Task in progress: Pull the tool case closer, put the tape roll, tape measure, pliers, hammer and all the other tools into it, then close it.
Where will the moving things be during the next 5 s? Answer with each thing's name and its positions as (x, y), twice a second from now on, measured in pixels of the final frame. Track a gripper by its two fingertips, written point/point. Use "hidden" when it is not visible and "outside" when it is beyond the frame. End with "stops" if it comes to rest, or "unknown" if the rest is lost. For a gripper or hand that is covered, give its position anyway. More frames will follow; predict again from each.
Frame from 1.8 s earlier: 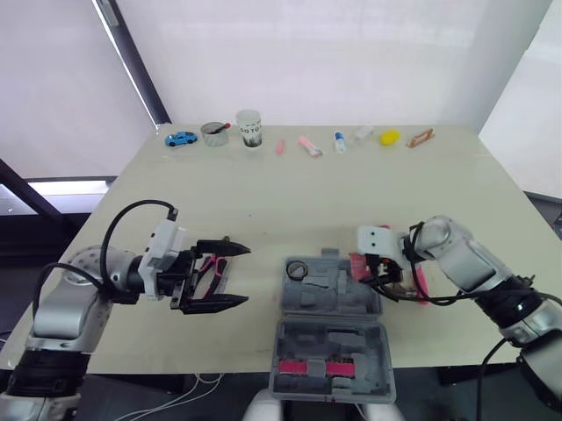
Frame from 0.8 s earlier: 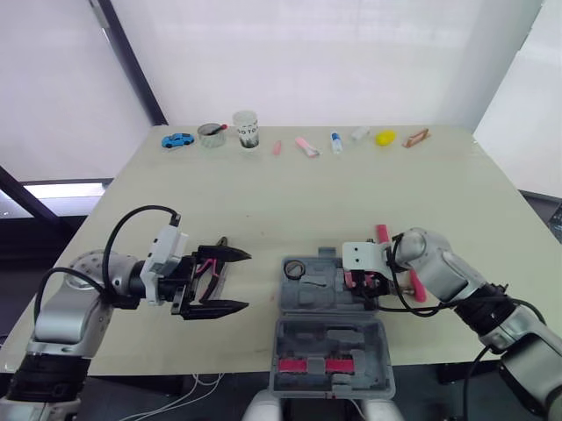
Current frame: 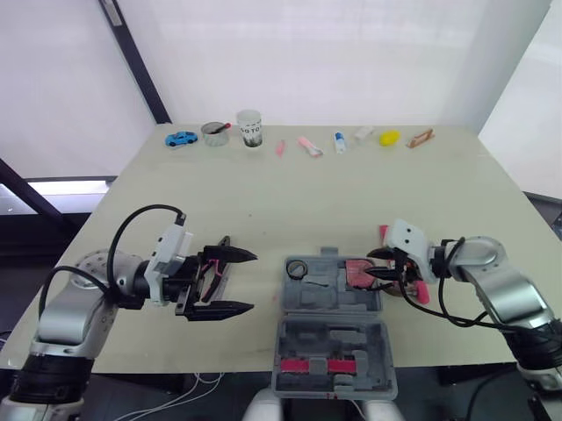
left gripper: (258, 258)/(255, 305) (260, 254)/(256, 302) (258, 255)/(256, 302) (241, 249)/(248, 288) (189, 249)/(213, 272) (133, 295)/(165, 304) (143, 292)/(175, 300) (178, 268)/(210, 274) (197, 261)/(227, 263) (201, 264)/(229, 265) (201, 265)/(224, 265)
right gripper: (367, 254)/(364, 271) (356, 251)/(351, 266) (355, 258)/(350, 272) (371, 254)/(363, 267) (432, 262)/(414, 272) (510, 317)/(475, 325) (502, 303)/(469, 319) (423, 251)/(404, 284) (394, 239)/(381, 278) (386, 242)/(375, 283) (381, 243)/(374, 286)

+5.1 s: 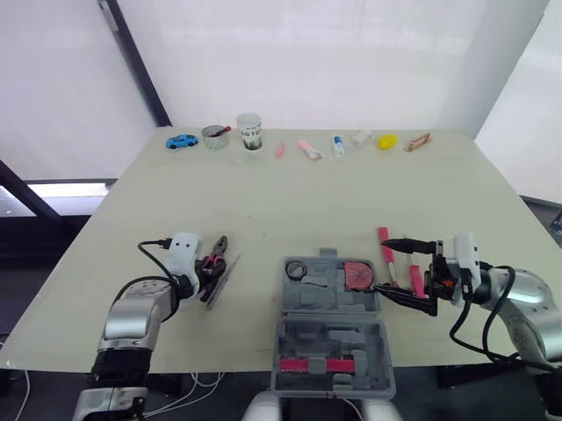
pink and black pliers: (209, 268) (209, 251) (247, 244) (298, 249) (312, 251) (312, 251) (313, 251) (311, 256) (323, 260) (339, 276) (331, 290)
left gripper: (201, 265)/(223, 265) (202, 246)/(222, 249) (247, 237)/(257, 254) (297, 239)/(299, 258) (313, 240)/(314, 261) (314, 240)/(315, 261) (317, 240)/(315, 262) (317, 242)/(313, 269) (304, 241)/(296, 278) (268, 252)/(258, 296) (239, 256)/(231, 302)
right gripper: (380, 243)/(373, 286) (378, 237)/(370, 280) (372, 228)/(362, 268) (350, 228)/(341, 267) (333, 237)/(327, 275) (323, 245)/(319, 283) (328, 249)/(326, 268) (325, 251)/(323, 268) (345, 255)/(343, 271) (362, 271)/(360, 288) (354, 283)/(352, 298)

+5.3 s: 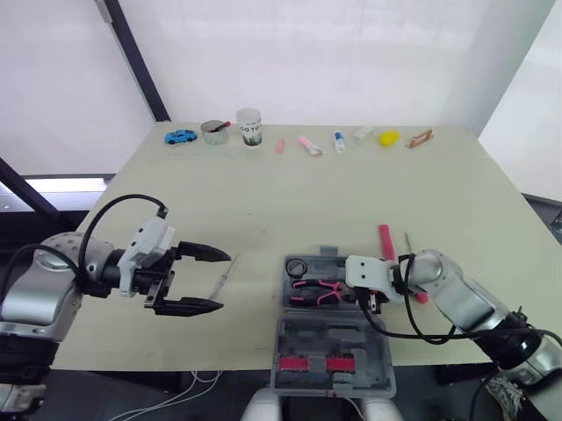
left gripper: (232, 259)/(224, 305) (234, 259)/(227, 304) (236, 259)/(230, 304) (236, 259)/(230, 303) (235, 257)/(229, 302) (236, 260)/(231, 305) (239, 261)/(235, 303) (223, 261)/(230, 297) (174, 285)/(191, 313) (126, 309)/(153, 329) (183, 283)/(199, 315)
right gripper: (346, 286)/(343, 299) (334, 282)/(337, 298) (323, 277)/(331, 297) (320, 281)/(326, 294) (317, 291)/(318, 298) (316, 296)/(317, 301) (313, 296)/(315, 302) (341, 284)/(340, 295) (435, 313)/(418, 321) (530, 342)/(496, 348) (480, 301)/(451, 320)

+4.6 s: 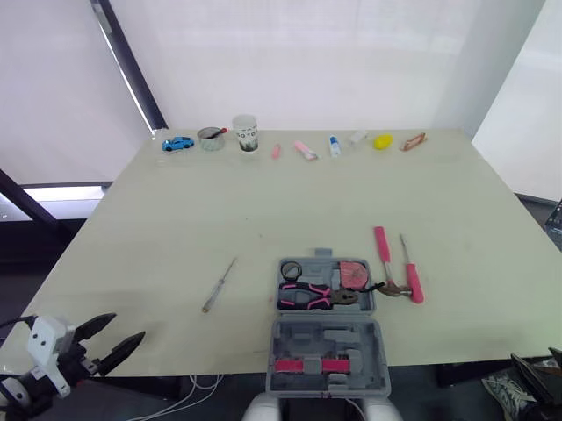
grey tool case: (328, 329) (328, 329) (328, 329) (325, 329) (325, 329) (325, 329) (325, 329) (327, 319) (328, 310) (329, 301) (328, 293)
pink tape measure: (353, 275) (353, 275) (353, 275) (353, 275) (353, 275) (353, 275) (353, 275) (353, 268) (352, 261) (352, 254) (352, 249)
pink and black pliers: (315, 297) (315, 297) (315, 297) (313, 296) (313, 296) (313, 296) (313, 297) (315, 289) (316, 281) (317, 273) (318, 266)
left gripper: (116, 314)/(145, 332) (199, 275)/(212, 310) (249, 309)/(249, 311) (253, 324)/(253, 326) (263, 321)/(263, 324) (272, 318)/(272, 320) (280, 315)/(279, 318) (282, 306)/(281, 309) (284, 297)/(283, 300) (286, 288)/(285, 291) (287, 280)/(286, 282)
right gripper: (549, 347)/(511, 353) (463, 289)/(436, 311) (392, 308)/(392, 311) (377, 314)/(377, 318) (366, 315)/(366, 318) (365, 315)/(365, 318) (366, 316)/(366, 318) (366, 306)/(366, 309) (366, 296)/(366, 299) (366, 287)/(366, 290) (365, 282)/(365, 284)

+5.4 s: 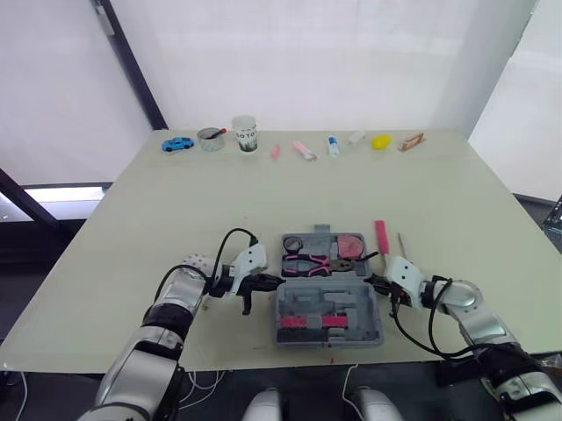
left gripper: (285, 280)/(284, 282) (285, 280)/(284, 282) (285, 280)/(284, 282) (285, 280)/(284, 283) (278, 279)/(278, 281) (250, 268)/(252, 271) (232, 272)/(245, 278) (214, 276)/(238, 284) (201, 278)/(234, 288) (205, 276)/(235, 283) (218, 281)/(223, 282)
right gripper: (364, 279)/(364, 282) (364, 279)/(364, 282) (363, 280)/(363, 282) (364, 279)/(364, 282) (379, 280)/(379, 283) (409, 284)/(407, 288) (414, 273)/(406, 287) (420, 261)/(406, 285) (407, 253)/(390, 286) (366, 246)/(359, 291) (366, 250)/(359, 294)

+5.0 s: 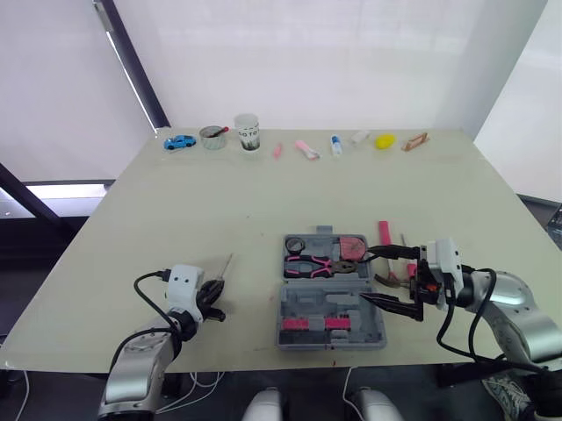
clear tester screwdriver: (219, 280) (222, 282) (240, 280) (276, 277) (301, 283) (316, 289) (322, 289) (322, 286) stops
left gripper: (218, 281)/(223, 282) (221, 282)/(226, 285) (240, 280)/(243, 285) (278, 276)/(278, 281) (301, 281)/(300, 287) (310, 287)/(309, 293) (320, 286)/(319, 294) (325, 272)/(321, 297) (328, 267)/(324, 290) (328, 276)/(327, 279) (327, 280)/(326, 283)
right gripper: (366, 250)/(359, 294) (366, 251)/(359, 295) (371, 254)/(364, 298) (384, 257)/(373, 299) (396, 258)/(383, 299) (405, 259)/(394, 301) (407, 261)/(395, 302) (407, 261)/(396, 302) (407, 261)/(396, 302) (410, 259)/(397, 299) (413, 259)/(400, 298)

